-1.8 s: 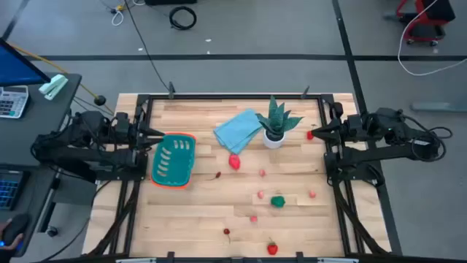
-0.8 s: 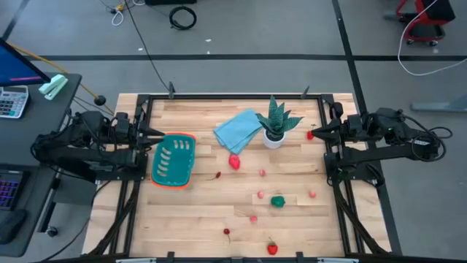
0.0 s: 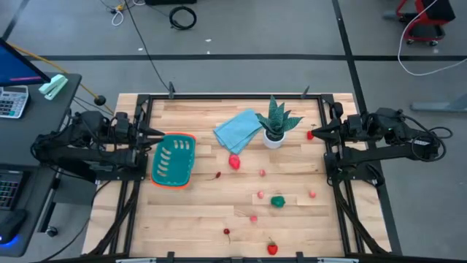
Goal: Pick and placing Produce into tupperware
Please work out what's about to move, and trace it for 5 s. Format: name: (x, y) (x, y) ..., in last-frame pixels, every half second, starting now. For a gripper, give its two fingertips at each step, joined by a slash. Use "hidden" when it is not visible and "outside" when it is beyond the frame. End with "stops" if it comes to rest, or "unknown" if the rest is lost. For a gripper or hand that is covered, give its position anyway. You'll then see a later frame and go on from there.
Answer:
robot's left gripper: (165, 135)/(164, 140) (163, 132)/(162, 136) (163, 117)/(163, 127) (156, 74)/(162, 91) (150, 56)/(159, 72) (136, 59)/(143, 73) (180, 103)/(185, 113) (186, 111)/(191, 123) (184, 106)/(190, 118) (182, 102)/(188, 113) (182, 102)/(188, 113)
robot's right gripper: (310, 134)/(310, 132) (310, 134)/(310, 132) (313, 129)/(313, 126) (330, 102)/(330, 100) (319, 70)/(320, 66) (320, 84)/(321, 81) (291, 112)/(294, 105) (298, 126)/(305, 119) (316, 135)/(324, 131) (308, 131)/(316, 129) (309, 129)/(317, 128)

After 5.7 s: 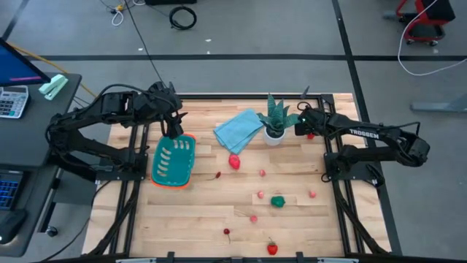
bright red cherry: (311, 134) (311, 135) (312, 135) (312, 136) (310, 132) (306, 114) (296, 92) (246, 121) (207, 141) (187, 148) (187, 149)
robot's left gripper: (183, 102)/(187, 113) (183, 103)/(187, 113) (183, 103)/(187, 112) (183, 103)/(187, 112) (183, 103)/(187, 112) (183, 103)/(187, 112) (183, 103)/(187, 112) (180, 99)/(186, 108) (176, 93)/(182, 103) (156, 80)/(164, 89) (154, 80)/(163, 89)
robot's right gripper: (308, 127)/(315, 127) (309, 127)/(316, 127) (309, 128)/(316, 128) (312, 126)/(314, 125) (302, 119)/(302, 119) (321, 104)/(321, 104) (294, 78)/(294, 78) (238, 116)/(238, 116) (199, 137)/(199, 136) (176, 147)/(176, 147) (173, 154)/(173, 153)

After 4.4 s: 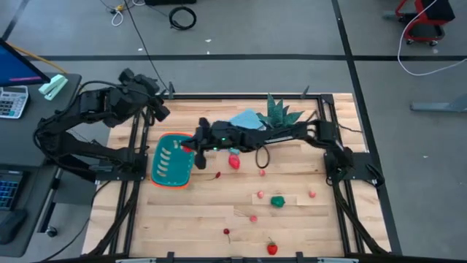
robot's left gripper: (158, 81)/(167, 90) (154, 80)/(163, 89) (154, 80)/(163, 89) (167, 91)/(173, 100) (197, 127)/(200, 136) (212, 163)/(214, 173) (217, 171)/(219, 180) (220, 168)/(222, 178) (215, 170)/(217, 178) (217, 171)/(218, 175) (213, 158)/(213, 158)
robot's right gripper: (180, 144)/(180, 144) (173, 153)/(173, 153) (176, 142)/(176, 136) (240, 132)/(242, 126) (270, 130)/(274, 125) (274, 142)/(278, 138) stops

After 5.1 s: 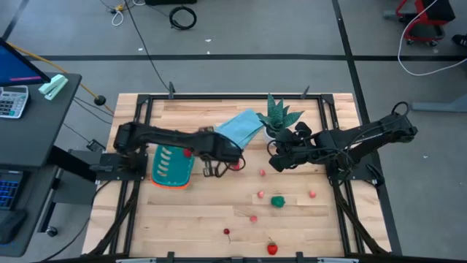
pink-red strawberry: (234, 161) (234, 161) (234, 161) (234, 161) (234, 161) hidden hidden hidden hidden hidden (183, 159)
robot's left gripper: (209, 150)/(209, 150) (180, 140)/(180, 140) (174, 155)/(176, 157) (201, 139)/(203, 146) (228, 152)/(226, 160) (238, 160)/(232, 167) (240, 155)/(232, 162) (238, 146)/(232, 154) (202, 139)/(204, 149) (166, 147)/(171, 157) (176, 152)/(181, 163)

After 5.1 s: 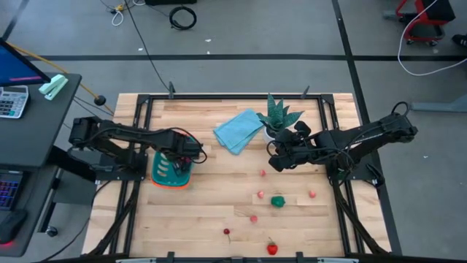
robot's left gripper: (175, 151)/(180, 162) (202, 140)/(206, 152) (243, 152)/(242, 163) (262, 166)/(259, 177) (265, 167)/(263, 178) (263, 171)/(263, 172) (227, 147)/(227, 148) (183, 150)/(184, 151) (179, 150)/(182, 156) (183, 150)/(186, 156) (185, 151)/(186, 155)
robot's right gripper: (273, 143)/(277, 138) (273, 143)/(277, 138) (272, 143)/(276, 138) (273, 141)/(277, 136) (273, 141)/(277, 136) (273, 141)/(277, 136) (274, 141)/(277, 136) (273, 141)/(277, 136) (272, 141)/(276, 136) (263, 175)/(265, 171) (262, 191)/(263, 187)

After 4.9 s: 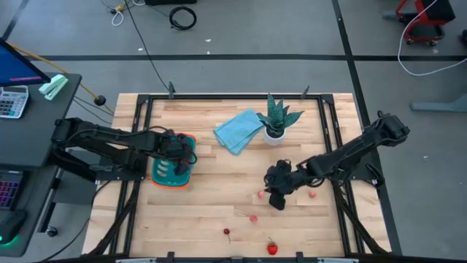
small pink fruit: (260, 194) (260, 194) hidden hidden (244, 177) (222, 178) (200, 179) (183, 178) stops
robot's left gripper: (184, 151)/(186, 156) (185, 151)/(187, 155) (189, 150)/(191, 155) (190, 150)/(191, 155) (189, 135)/(189, 138) (169, 84)/(171, 88) (162, 80)/(164, 84) (168, 87)/(169, 89) (167, 90)/(168, 92) stops
robot's right gripper: (264, 191)/(265, 187) (258, 191)/(259, 186) (259, 200)/(260, 191) (259, 199)/(260, 190) (240, 173)/(241, 169) (199, 151)/(200, 148) (176, 163)/(177, 158) (201, 161)/(203, 151) (262, 194)/(264, 183) (275, 206)/(277, 194) (275, 212)/(278, 199)

